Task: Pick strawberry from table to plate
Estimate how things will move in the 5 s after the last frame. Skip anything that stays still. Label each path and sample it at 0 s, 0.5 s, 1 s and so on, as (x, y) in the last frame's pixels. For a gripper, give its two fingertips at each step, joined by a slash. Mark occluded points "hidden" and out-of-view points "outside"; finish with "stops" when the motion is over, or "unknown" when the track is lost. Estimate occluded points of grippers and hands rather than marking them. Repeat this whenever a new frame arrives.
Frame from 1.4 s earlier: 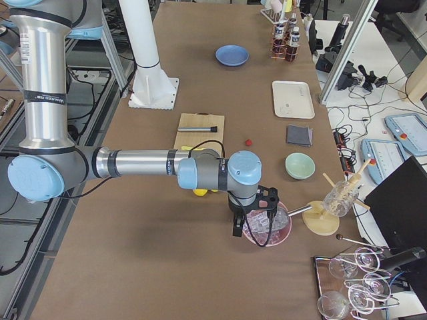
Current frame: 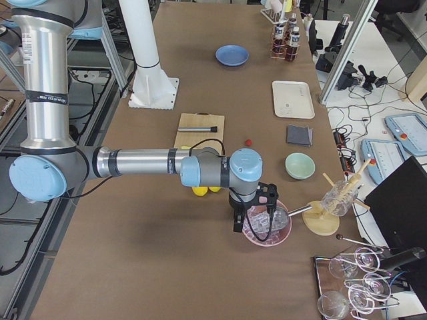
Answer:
robot's left gripper: outside outside outside outside outside outside outside outside outside (243, 7)/(242, 11) (238, 27)/(237, 31)
robot's right gripper: (240, 204)/(238, 227) (240, 202)/(239, 226) (241, 201)/(239, 225) (242, 199)/(241, 222) (242, 199)/(241, 222) (242, 198)/(241, 222) (242, 198)/(241, 221) (243, 197)/(242, 220) (250, 185)/(250, 208) (253, 179)/(252, 201) (252, 177)/(252, 199)

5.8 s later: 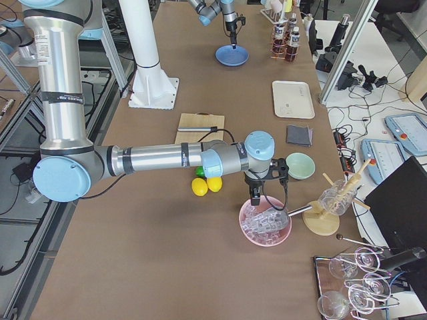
blue plate: (232, 55) (232, 56) (232, 59) (230, 69) (228, 78) (226, 86) (225, 91) (224, 96) stops
robot's left gripper: (234, 45)/(233, 49) (234, 49)/(234, 51) (234, 47)/(234, 48) (238, 41)/(239, 41) (233, 60)/(233, 60) (223, 80)/(223, 80) (222, 85)/(222, 86) (222, 83)/(223, 86) (224, 80)/(225, 84) (226, 78)/(228, 83) (227, 78)/(229, 82)
robot's right gripper: (252, 180)/(253, 201) (252, 179)/(254, 201) (257, 174)/(259, 195) (264, 146)/(267, 165) (258, 132)/(259, 148) (253, 129)/(253, 144) (250, 130)/(250, 144) (248, 130)/(248, 144) (249, 136)/(250, 150) stops

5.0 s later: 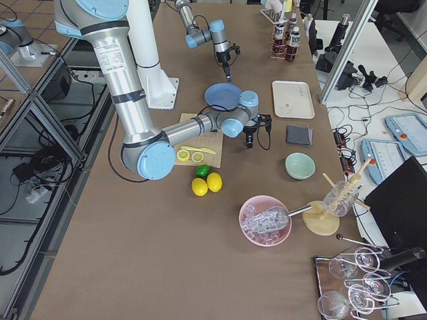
red strawberry: hidden (254, 137) (255, 127) hidden hidden hidden hidden hidden hidden hidden hidden
robot's left gripper: (227, 78)/(229, 82) (228, 78)/(229, 82) (236, 71)/(237, 74) (252, 53)/(252, 57) (259, 35)/(259, 39) (257, 25)/(256, 29) (259, 18)/(257, 24) (260, 17)/(258, 22) (260, 16)/(259, 22) (262, 16)/(260, 21) (263, 10)/(262, 16)
robot's right gripper: (249, 137)/(250, 148) (251, 139)/(251, 144) (255, 124)/(255, 129) (251, 108)/(251, 113) (241, 96)/(241, 101) (227, 92)/(227, 96) (223, 96)/(223, 100) (223, 95)/(223, 99) (224, 97)/(224, 101) (228, 90)/(228, 102) (234, 86)/(233, 98)

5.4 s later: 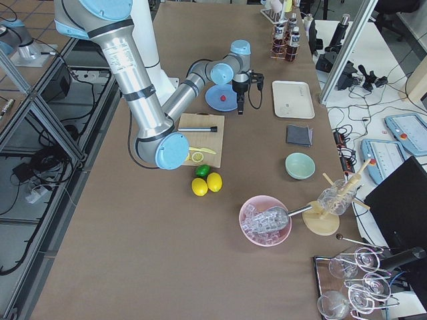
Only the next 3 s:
robot's right gripper: (241, 103)/(241, 115) (245, 141)/(246, 157) (240, 167)/(239, 187) (237, 178)/(236, 200) (234, 184)/(232, 206) stops

